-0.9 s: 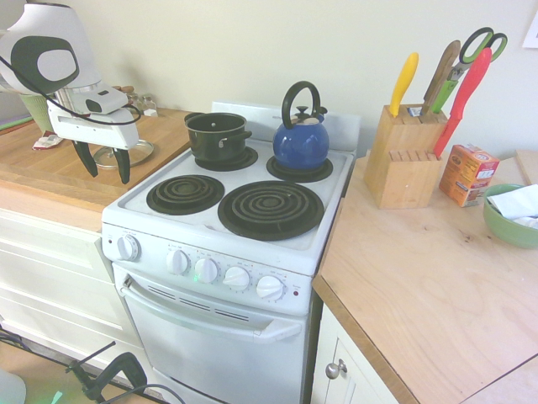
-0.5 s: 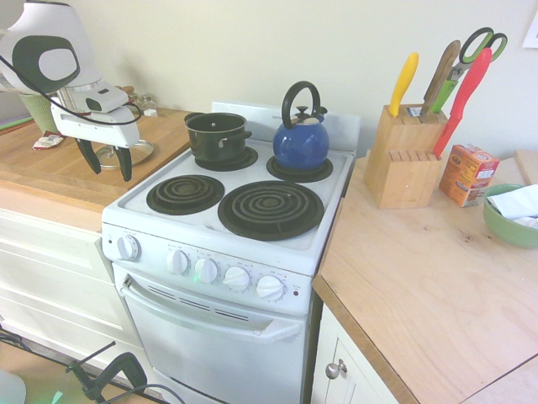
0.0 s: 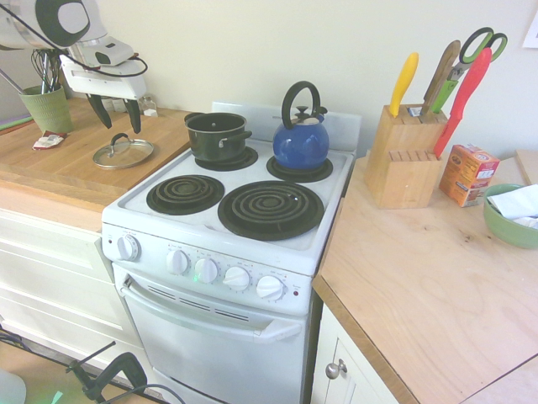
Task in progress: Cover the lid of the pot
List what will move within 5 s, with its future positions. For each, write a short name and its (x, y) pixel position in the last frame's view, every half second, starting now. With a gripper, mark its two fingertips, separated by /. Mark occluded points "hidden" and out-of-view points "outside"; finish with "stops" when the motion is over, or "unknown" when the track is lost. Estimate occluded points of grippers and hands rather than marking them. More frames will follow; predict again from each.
glass pot lid: (123, 152) (123, 152) (123, 152) (123, 152) (124, 152) (126, 152) (142, 127) (183, 108) (212, 99) (214, 114) (214, 120)
gripper: (136, 131)/(110, 126) (127, 138)/(103, 134) (134, 143)/(111, 140) (134, 143)/(117, 141) (131, 143)/(123, 142) (128, 141)/(128, 141) (142, 114)/(142, 114) (186, 84)/(186, 84) (216, 90)/(216, 90) (217, 107)/(217, 107) (217, 111)/(217, 111)

